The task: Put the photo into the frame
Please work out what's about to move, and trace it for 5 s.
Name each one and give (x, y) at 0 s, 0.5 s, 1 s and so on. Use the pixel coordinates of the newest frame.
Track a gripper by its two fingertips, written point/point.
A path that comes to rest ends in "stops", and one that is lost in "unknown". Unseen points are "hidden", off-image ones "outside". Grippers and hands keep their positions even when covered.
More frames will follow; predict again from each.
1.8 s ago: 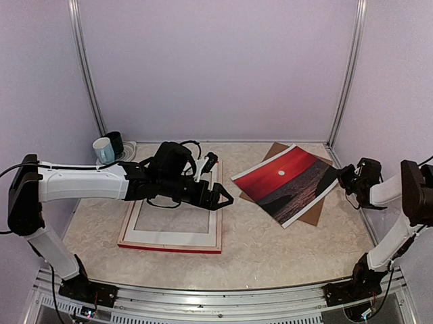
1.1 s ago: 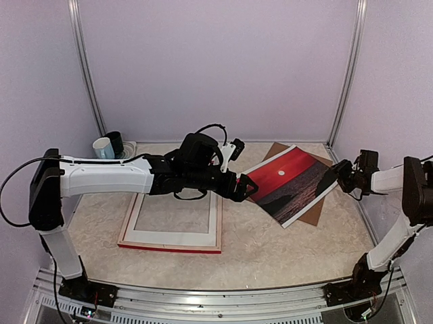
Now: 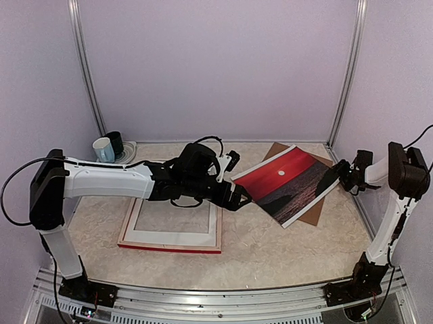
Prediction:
red sunset photo with white back: (288, 182) (286, 182) (286, 184) (288, 187) (285, 190) (276, 195) (271, 197) (267, 198) (263, 197) (259, 183) (253, 157)
robot's left gripper: (230, 191)/(251, 200) (226, 189)/(247, 198) (225, 188)/(246, 196) (227, 188)/(248, 197) (253, 178)/(278, 193) (261, 178)/(288, 195) (267, 186)/(293, 204) (264, 188)/(290, 202) (264, 188)/(281, 195) (268, 193)/(270, 194) (261, 168)/(261, 168)
robot's right gripper: (333, 168)/(341, 180) (334, 171)/(337, 178) (332, 178)/(332, 178) (339, 156)/(339, 156) (326, 138)/(326, 138) (302, 139)/(302, 139) (287, 133)/(287, 133) (282, 132)/(282, 132) (279, 134)/(280, 135) (279, 133)/(282, 138) (289, 102)/(300, 124)

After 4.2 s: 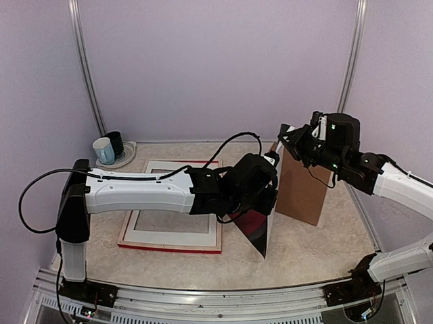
red sunset photo with white back: (262, 196) (256, 171) (250, 146) (228, 161) (200, 199) (194, 203) (187, 203) (180, 203) (177, 202) stops
robot's left gripper: (267, 192)/(274, 195) (267, 187)/(267, 187) (245, 135)/(245, 135) (186, 130)/(186, 130) (167, 179)/(168, 178) (156, 193)/(158, 192) (148, 193)/(151, 192) (144, 191)/(147, 190) (141, 191)/(144, 190) (139, 191)/(142, 190) (137, 193)/(144, 191)
robot's right gripper: (280, 135)/(281, 137) (281, 121)/(289, 136) (304, 88)/(317, 110) (279, 108)/(297, 124) (238, 154)/(259, 164) (228, 180)/(248, 188) (226, 182)/(245, 190) stops

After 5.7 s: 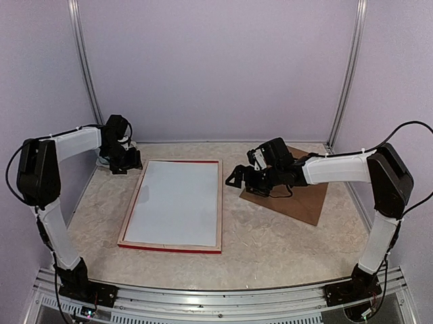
red sunset photo with white back: (175, 202) (175, 202) (175, 202) (175, 202) (175, 202) (175, 202) (175, 202) (175, 202) (176, 202) (183, 205) (179, 211)
red-edged wooden picture frame: (176, 205) (176, 205) (176, 205) (176, 204) (175, 204) (175, 204) (175, 204) (175, 204) (176, 204) (184, 207) (179, 213)
robot's left gripper: (126, 172)/(142, 168) (133, 166)/(146, 163) (136, 169)/(146, 167) (138, 168)/(148, 166) (141, 168)/(150, 167) (143, 168)/(150, 167) (139, 164)/(148, 161) (132, 175)/(143, 171) (137, 187)/(142, 185) (137, 195)/(140, 194) (134, 199)/(138, 198)
robot's right gripper: (226, 183)/(246, 190) (227, 187)/(248, 194) (228, 188)/(248, 194) (228, 188)/(249, 195) (228, 188)/(249, 195) (228, 188)/(248, 195) (230, 189)/(251, 195) (253, 179)/(273, 187) (271, 185)/(293, 194) (293, 185)/(315, 195) (296, 191)/(316, 201)

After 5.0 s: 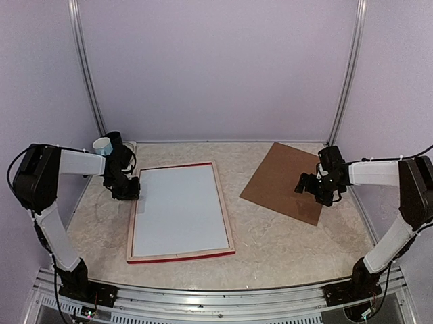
brown backing board: (290, 182) (290, 182) (290, 182) (290, 182) (290, 182) (290, 182) (286, 191) (281, 205) (285, 211) stops
robot's left gripper: (134, 198)/(138, 198) (123, 188)/(139, 185) (142, 152)/(165, 148) (210, 165)/(234, 166) (207, 195)/(231, 197) (197, 188)/(222, 190) (190, 184)/(215, 184) (204, 184)/(228, 185) (230, 204)/(253, 208) (238, 215)/(261, 220) (239, 216)/(261, 221)
robot's right gripper: (296, 189)/(317, 200) (298, 187)/(319, 198) (311, 174)/(332, 185) (310, 196)/(330, 208) (304, 168)/(326, 175) (292, 175)/(313, 177) (281, 191)/(304, 191) (276, 207)/(300, 205) (290, 213)/(315, 217) (304, 223)/(325, 237) (307, 231)/(327, 247)

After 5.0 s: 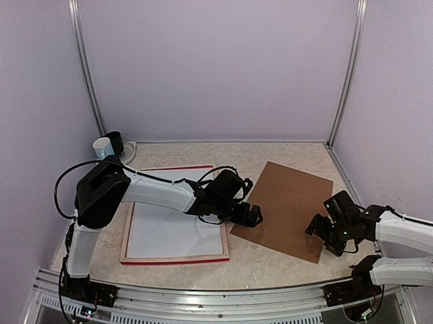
brown backing board: (286, 211) (288, 210) (288, 201) (284, 189) (278, 184) (275, 183) (274, 182) (273, 180) (272, 178) (269, 177) (270, 171)
robot's left gripper: (239, 216)/(262, 221) (241, 216)/(264, 221) (241, 213)/(263, 218) (236, 210)/(259, 214) (237, 210)/(259, 213) (235, 211)/(257, 213) (236, 213)/(257, 215) (237, 214)/(258, 215) (236, 213)/(257, 214) (235, 213)/(255, 214) (224, 189)/(245, 186)
robot's right gripper: (306, 230)/(327, 246) (306, 226)/(324, 243) (311, 212)/(326, 228) (307, 195)/(321, 209) (302, 179)/(313, 192) (299, 177)/(308, 193) (293, 185)/(299, 196) (295, 186)/(299, 192) (292, 181)/(297, 187) (296, 185)/(296, 185) (299, 168)/(299, 168)

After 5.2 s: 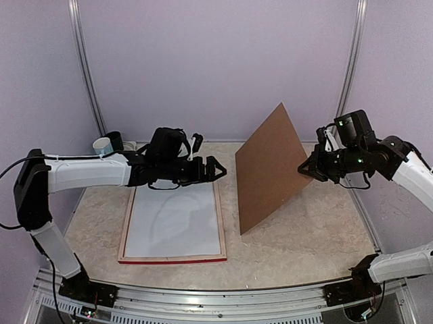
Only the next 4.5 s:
red sunset photo with white back: (173, 213) (173, 213) (173, 214) (172, 215) (181, 211) (188, 208) stops
red-edged wooden picture frame: (174, 215) (174, 215) (173, 216) (173, 217) (181, 214) (189, 211) stops
brown backing board: (270, 169) (255, 173) (244, 176) (237, 177) stops
robot's left gripper: (204, 177)/(225, 172) (118, 189)/(137, 176) (115, 211)/(133, 199) (124, 215)/(137, 207) (138, 211)/(150, 205) (140, 206)/(155, 199) (158, 168)/(177, 154) (209, 146)/(229, 131) (221, 149)/(241, 135) (224, 145)/(244, 131)
robot's right gripper: (299, 169)/(299, 169) (286, 171)/(286, 171) (267, 173)/(267, 173) (259, 181)/(259, 181) (243, 175)/(250, 176) (246, 170)/(250, 170) (246, 170)/(250, 170) (244, 170)/(248, 170) (242, 170)/(247, 170) (245, 171)/(253, 172)

